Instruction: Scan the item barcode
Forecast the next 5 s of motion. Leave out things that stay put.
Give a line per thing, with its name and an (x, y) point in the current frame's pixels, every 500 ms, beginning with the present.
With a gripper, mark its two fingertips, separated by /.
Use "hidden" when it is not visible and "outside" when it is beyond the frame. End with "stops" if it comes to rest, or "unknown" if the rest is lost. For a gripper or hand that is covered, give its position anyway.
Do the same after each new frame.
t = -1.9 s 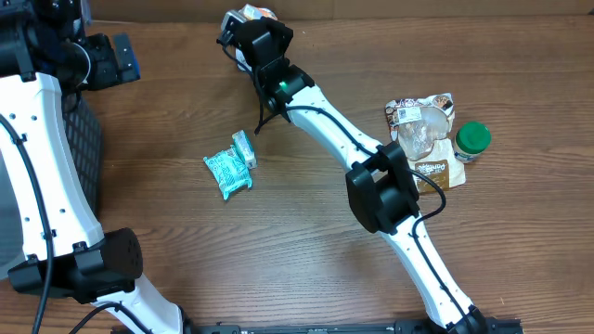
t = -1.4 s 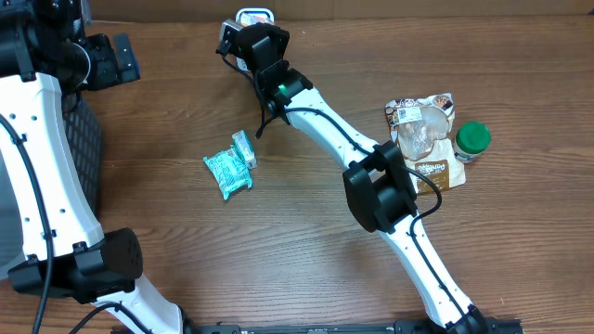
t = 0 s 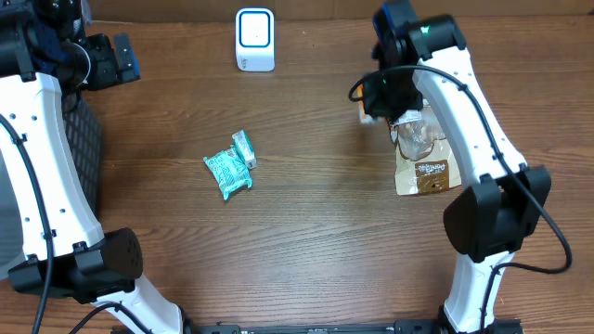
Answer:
small orange packet: (368, 105) (383, 145) (383, 153) (383, 153) (383, 153) (383, 153) (383, 153) hidden hidden (383, 153) (383, 153)
small teal tissue pack: (244, 149) (244, 149) (244, 149) (244, 149) (244, 149) (244, 149) (244, 149) (250, 153) (273, 153) (303, 149) (309, 148)
robot's right gripper: (379, 119)/(379, 119) (387, 151)/(391, 151) (403, 155)/(404, 155) (390, 140)/(395, 141) (350, 156)/(350, 156) (271, 138)/(282, 135) (247, 156)/(260, 152) (254, 155)/(254, 155) (290, 151)/(305, 154) (330, 128)/(343, 129) (319, 140)/(331, 140)

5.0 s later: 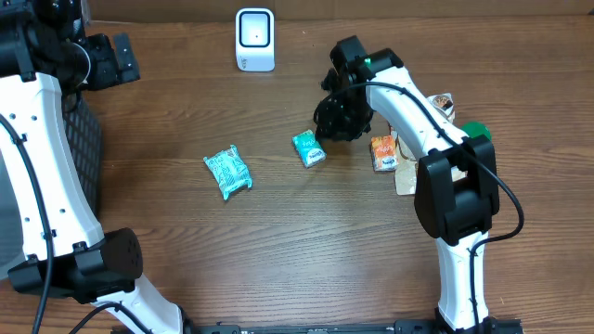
small teal tissue pack: (309, 148) (308, 148) (306, 145) (304, 138) (308, 116) (311, 94) (343, 76) (311, 79) (303, 7) hidden (259, 15)
robot's right gripper: (319, 140)/(331, 140) (317, 152)/(328, 152) (318, 155)/(318, 155) (316, 135)/(316, 135) (315, 114)/(315, 114) (326, 106)/(326, 106) (356, 93)/(356, 93) (323, 102)/(323, 102) (303, 1)/(304, 1) (275, 8)/(275, 7) (268, 26)/(268, 26)

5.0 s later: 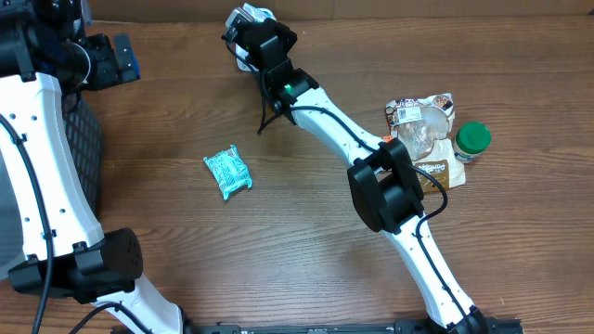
small teal tissue pack: (259, 15) (254, 19) (299, 57) (344, 94) (389, 132) (393, 138) (397, 144) stops
teal wipes pouch: (228, 172) (228, 172) (228, 172) (228, 172) (228, 172) (228, 172) (228, 172) (228, 172) (227, 174) (223, 191) (239, 191)
robot's right gripper: (268, 26)/(268, 26) (267, 29)/(267, 29) (272, 36)/(272, 36) (352, 97)/(352, 96) (398, 138)/(399, 138) (395, 142)/(410, 143) (317, 110)/(333, 109) (234, 163)/(244, 161) (214, 191)/(223, 189) (251, 190)/(261, 188) (256, 160)/(275, 152)

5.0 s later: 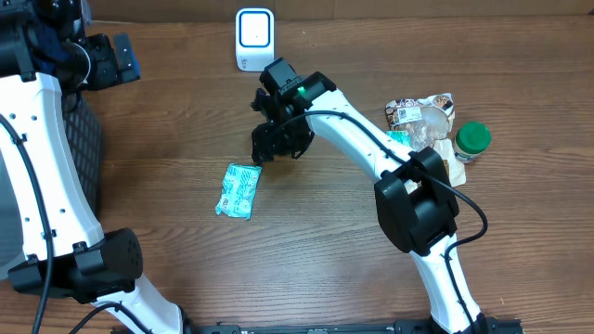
teal wipes pouch: (239, 191) (239, 191) (237, 190) (244, 176) (278, 126) (315, 75) (332, 59) (340, 42) hidden (263, 5) (265, 5)
robot's right gripper: (256, 160)/(275, 152) (239, 183)/(250, 158) (241, 180)/(248, 165) (251, 178)/(251, 178) (302, 101)/(302, 101) (344, 68)/(344, 68) (358, 64)/(358, 64) outside outside (268, 3)/(268, 3) (262, 5)/(262, 5)

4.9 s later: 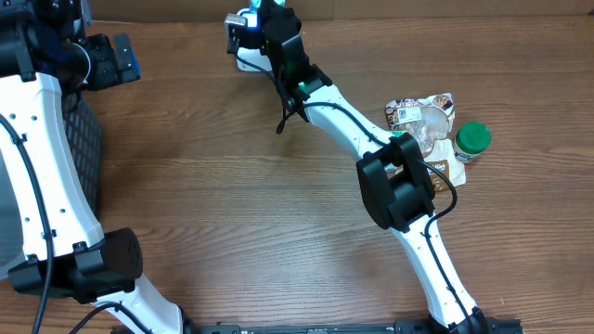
small orange packet: hidden hidden hidden (383, 153) (372, 157) (361, 162) stops
small teal tissue pack: (398, 147) hidden hidden (398, 147) (389, 147) (376, 144) stops
teal wipes pouch: (265, 5) hidden hidden (420, 109) (417, 143) (405, 156) stops
robot's right gripper: (265, 4)/(265, 4) (255, 5)/(255, 5) (335, 22)/(335, 22) (438, 93)/(438, 93) (424, 131)/(432, 134) (411, 140)/(428, 147) (408, 119)/(459, 129) (430, 154)/(486, 160) (431, 119)/(491, 114) (423, 164)/(475, 155) (412, 188)/(460, 177)

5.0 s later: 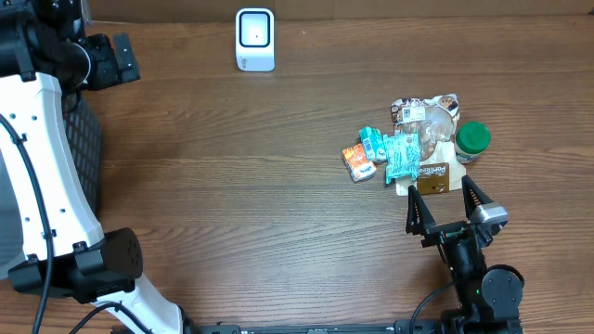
robot's left gripper: (84, 83)/(138, 67) (84, 83)/(138, 67) (84, 83)/(138, 67) (92, 82)/(146, 68) (138, 140)/(199, 140) (134, 162)/(195, 163) (139, 146)/(198, 150) (152, 180)/(207, 187) (163, 192)/(214, 200) stops

